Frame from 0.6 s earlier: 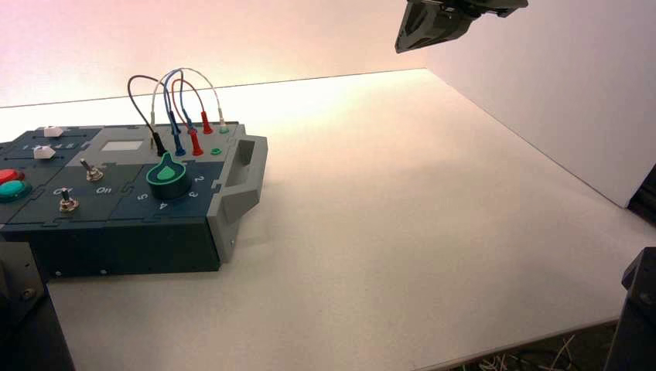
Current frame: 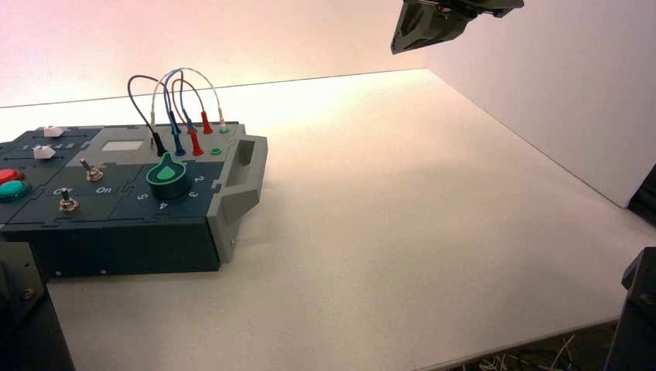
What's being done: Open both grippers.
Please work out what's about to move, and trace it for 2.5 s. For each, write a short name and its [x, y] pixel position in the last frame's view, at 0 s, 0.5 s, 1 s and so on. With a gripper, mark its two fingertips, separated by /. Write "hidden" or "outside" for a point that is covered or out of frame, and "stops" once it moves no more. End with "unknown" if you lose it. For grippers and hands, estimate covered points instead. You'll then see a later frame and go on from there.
robot's right gripper: [401, 43]/[401, 43] [401, 43]/[401, 43] [364, 54]/[428, 58] [335, 92]/[402, 99] [331, 62]/[398, 73] [332, 33]/[400, 47]

